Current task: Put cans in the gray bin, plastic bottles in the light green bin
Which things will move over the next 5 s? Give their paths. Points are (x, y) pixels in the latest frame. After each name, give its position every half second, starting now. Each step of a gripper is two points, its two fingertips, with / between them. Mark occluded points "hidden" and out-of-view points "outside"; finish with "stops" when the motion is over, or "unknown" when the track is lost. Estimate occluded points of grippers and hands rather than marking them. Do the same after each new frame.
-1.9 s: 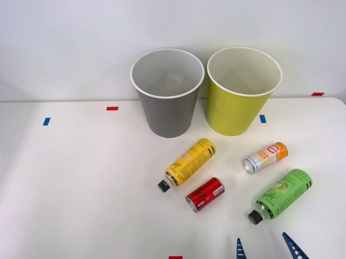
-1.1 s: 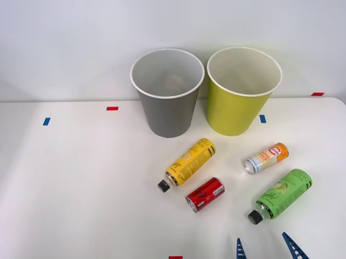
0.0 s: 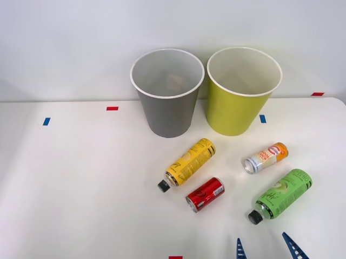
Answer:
robot's right gripper: (241, 241)/(283, 236) (241, 241)/(283, 236) (241, 241)/(283, 236) (241, 241)/(283, 236) (241, 241)/(283, 236) (244, 243)/(286, 238) (260, 221)/(302, 225) (282, 199)/(318, 216) (289, 192)/(316, 221) (292, 189)/(317, 223) (285, 174)/(308, 208)

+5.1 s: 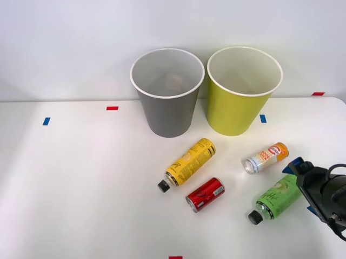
green plastic bottle: (282, 195) (282, 195) (282, 195) (282, 195) (282, 196) (281, 193) (281, 184) (270, 153) (260, 103) (266, 38) (259, 16)
robot's right gripper: (286, 173)/(309, 207) (285, 172)/(308, 205) (284, 171)/(306, 203) (284, 172)/(307, 204) (282, 173)/(305, 203) (286, 181)/(293, 189) (284, 169)/(289, 173) (266, 129)/(272, 130) (257, 74)/(264, 74) outside outside

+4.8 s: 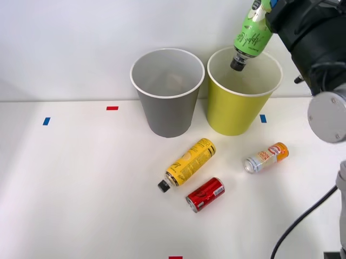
green plastic bottle: (261, 19) (258, 11) (249, 41) (239, 72) (228, 95) (227, 94) (227, 91) (228, 92) (230, 97) stops
robot's right gripper: outside outside outside outside (267, 16)/(311, 12) (298, 88)/(345, 85) (320, 137)/outside (324, 171)/outside (323, 179)/outside (297, 204)/(340, 209) (262, 234)/(305, 228)

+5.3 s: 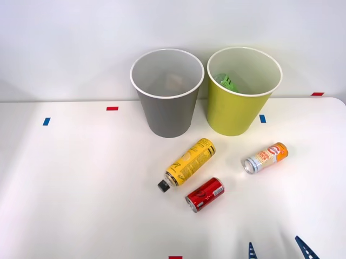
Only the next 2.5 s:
robot's right gripper: (254, 243)/(296, 238) (250, 250)/(293, 246) stops

